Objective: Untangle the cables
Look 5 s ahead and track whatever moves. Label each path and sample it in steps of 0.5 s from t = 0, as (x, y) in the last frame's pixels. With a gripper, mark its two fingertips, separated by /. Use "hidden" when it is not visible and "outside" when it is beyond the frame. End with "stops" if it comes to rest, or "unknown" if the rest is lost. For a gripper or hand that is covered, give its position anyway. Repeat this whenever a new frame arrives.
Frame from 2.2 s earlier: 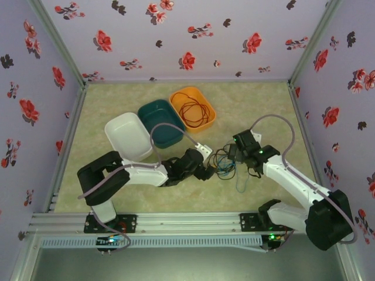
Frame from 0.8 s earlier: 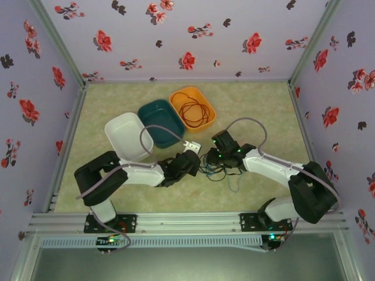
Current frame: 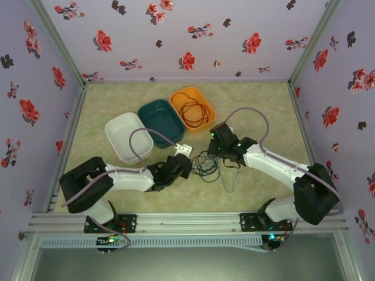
blue cable: (208, 163) (210, 158) (214, 152) (223, 141) (232, 128) (238, 116) (247, 102) (256, 87) (242, 98) (232, 103) (230, 105)
black cable: (204, 163) (204, 162) (204, 160) (204, 160) (205, 159) (205, 159) (206, 158) (210, 158) (215, 161) stops
black cable: (205, 164) (204, 164) (204, 164) (204, 163) (204, 163) (204, 163) (205, 162) (210, 161) (216, 165) stops
robot's left gripper: (187, 158)/(187, 158) (186, 159)/(187, 159) (184, 159)/(184, 159) (183, 159)/(183, 160) (182, 160)/(183, 160) (182, 159)/(183, 160) (182, 159)/(183, 159) (181, 160)/(182, 160) (180, 144)/(192, 149) (180, 111)/(199, 123) (199, 112)/(213, 126)
robot's right gripper: (215, 148)/(215, 148) (225, 139)/(225, 140) (241, 128)/(241, 128) (256, 117)/(257, 117) (259, 103)/(259, 103) (267, 86)/(267, 86) (277, 71)/(278, 71) (295, 44)/(296, 44) (271, 60)/(271, 60) (252, 69)/(253, 68) (248, 71)/(249, 71)

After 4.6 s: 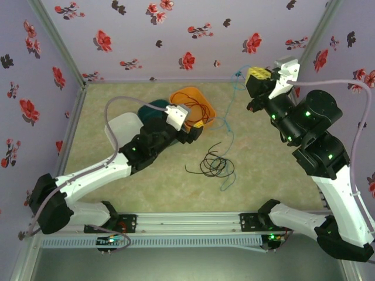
blue cable: (231, 103) (230, 105) (226, 106) (208, 110) (195, 111) (195, 109) (195, 109) (187, 115) (177, 113) (169, 89) (161, 101)
blue cable: (224, 170) (224, 170) (224, 170) (222, 167) (203, 157) (202, 154) (202, 152) (216, 150) (234, 149) (253, 152) (252, 153)
black cable: (216, 162) (216, 162) (216, 162) (213, 159) (201, 150) (202, 150) (202, 150) (210, 152) (224, 153) (241, 155) (241, 156)
black cable: (217, 166) (217, 166) (217, 166) (214, 163) (200, 152) (200, 152) (200, 152) (209, 154) (224, 156) (242, 157) (243, 157)
black cable: (210, 168) (210, 168) (210, 168) (207, 165) (199, 154) (199, 154) (199, 154) (207, 156) (222, 159) (240, 162) (241, 163)
robot's left gripper: (183, 108)/(201, 121) (202, 112)/(214, 123) (204, 108)/(204, 108) (194, 88)/(194, 88) (193, 81)/(193, 81) (194, 82)/(195, 82) (194, 84)/(195, 84) (181, 82)/(181, 82) (175, 81)/(175, 81) (152, 69)/(153, 69) (149, 70)/(149, 70)
robot's right gripper: (251, 70)/(251, 69) (248, 73)/(249, 72) (252, 87)/(252, 87) (222, 132)/(223, 131) (208, 142)/(221, 133) (199, 118)/(210, 113) (198, 109)/(203, 107) (235, 111)/(236, 111) (269, 119)/(269, 119) (282, 124)/(282, 125) (280, 124)/(281, 124)

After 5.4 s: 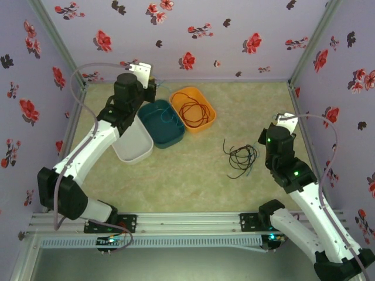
blue cable: (168, 108) (162, 110) (165, 116) (166, 119) stops
blue cable: (251, 153) (251, 153) (251, 153) (251, 153) (250, 152) (250, 149) (243, 148) (233, 146) (231, 149) stops
black cable: (241, 156) (241, 156) (241, 156) (241, 156) (241, 156) (241, 155) (236, 154) (228, 152) (224, 152) stops
black cable: (243, 157) (243, 157) (243, 157) (243, 157) (243, 157) (242, 157) (237, 156) (229, 154) (225, 153) stops
black cable: (241, 163) (241, 163) (241, 163) (241, 163) (241, 163) (241, 162) (235, 161) (227, 159) (223, 159) stops
robot's left gripper: (150, 78)/(150, 78) (150, 89)/(150, 89) (153, 103)/(153, 103) (151, 110)/(153, 110) (144, 109)/(156, 111) (145, 108)/(165, 112) (179, 115)/(195, 126) (214, 128)/(224, 139) (224, 129)/(227, 132) (227, 128)/(227, 128) (223, 131)/(223, 131)
robot's right gripper: (277, 124)/(277, 124) (275, 124)/(276, 124) (274, 124)/(275, 124) (273, 123)/(273, 123) (271, 123)/(271, 123) (263, 117)/(263, 117) (242, 117)/(242, 117) (225, 113)/(225, 113) (222, 112)/(222, 112) (226, 114)/(229, 114) (244, 118)/(260, 124)

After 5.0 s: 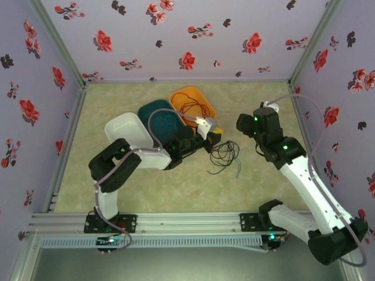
blue cable: (230, 150) (230, 150) (229, 150) (219, 150) (209, 149) (203, 149) (202, 147) (199, 144) (192, 135) (184, 125) (184, 123)
black cable: (224, 152) (223, 152) (220, 153) (214, 155) (207, 156) (202, 157) (201, 157) (198, 156) (191, 153) (185, 150) (177, 161)
black cable: (224, 153) (224, 154) (221, 155) (215, 156) (208, 158) (203, 159) (202, 158) (201, 158) (203, 155) (204, 153) (215, 149)
black cable: (222, 159) (221, 159) (217, 159) (214, 161) (211, 163) (209, 163) (207, 162) (206, 161) (209, 159) (212, 157) (221, 152)
robot's left gripper: (223, 131)/(223, 131) (222, 130)/(222, 130) (220, 131)/(220, 131) (216, 127)/(216, 127) (205, 117)/(205, 118) (200, 119)/(200, 119) (199, 112)/(199, 113) (199, 114)/(199, 114) (191, 109)/(191, 109) (181, 97)/(181, 98) (172, 88)/(172, 88)
robot's right gripper: (244, 118)/(260, 124) (229, 139)/(245, 141) (227, 145)/(242, 147) (228, 148)/(240, 150) (230, 149)/(241, 151) (230, 135)/(240, 138) (217, 144)/(228, 147) (209, 155)/(219, 158) (212, 156)/(220, 158) (214, 157)/(221, 158) (223, 156)/(224, 156)

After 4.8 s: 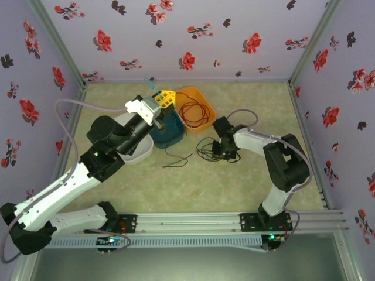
blue cable: (182, 125) (187, 121) (167, 113) (165, 110) (163, 104) (154, 86) (145, 69) (129, 64) (117, 66) (145, 64) (142, 78)
black cable: (176, 158) (177, 167) stops
black cable: (209, 150) (227, 146) (213, 153) (201, 155) (203, 154) (204, 148) (195, 140) (200, 142) (207, 150) stops
black cable: (216, 153) (231, 149) (220, 149) (212, 150) (212, 151) (217, 152) (226, 152) (238, 151) (248, 150) (246, 146) (245, 146)
robot's left gripper: (174, 92)/(174, 92) (170, 87)/(170, 87) (140, 69)/(140, 70) (152, 64)/(152, 64) (146, 54)/(147, 55) (120, 30)/(121, 30) (100, 2)/(101, 2) outside outside (112, 12)/(113, 12) (122, 26)/(123, 26)
robot's right gripper: (217, 157)/(221, 157) (238, 153)/(239, 154) (247, 152)/(252, 154) (221, 147)/(236, 150) (207, 149)/(221, 149) (218, 151)/(224, 150) (235, 153)/(236, 153) (253, 153)/(253, 153) (261, 150)/(262, 150) (259, 147)/(260, 148) (257, 147)/(258, 148)

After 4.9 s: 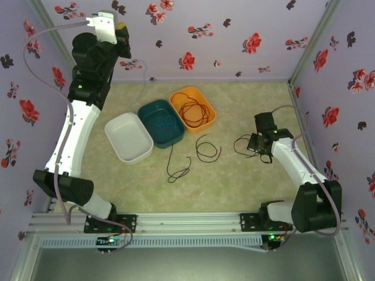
blue cable: (138, 78) (151, 77) (155, 84) (160, 99) (166, 115) (165, 120) stops
black cable: (246, 146) (245, 147) (244, 147) (244, 147) (243, 147) (242, 146) (240, 145) (238, 144) (235, 144) (231, 142) (223, 136)
robot's left gripper: (121, 24)/(122, 24) (124, 27)/(124, 27) (134, 46)/(134, 46) (151, 62)/(152, 62) (155, 78)/(155, 78) (155, 95)/(155, 95) (155, 107)/(155, 107) (160, 116)/(163, 117) (157, 118)/(167, 120) (167, 111)/(182, 118) (200, 124)/(210, 134)
robot's right gripper: (258, 147)/(258, 148) (257, 148)/(257, 148) (257, 148)/(257, 148) (256, 148)/(257, 148) (255, 148)/(255, 148) (253, 146)/(254, 146) (251, 146)/(252, 146) (249, 147)/(250, 147) (248, 146)/(248, 146) (243, 140)/(244, 140) (235, 132)/(235, 132)

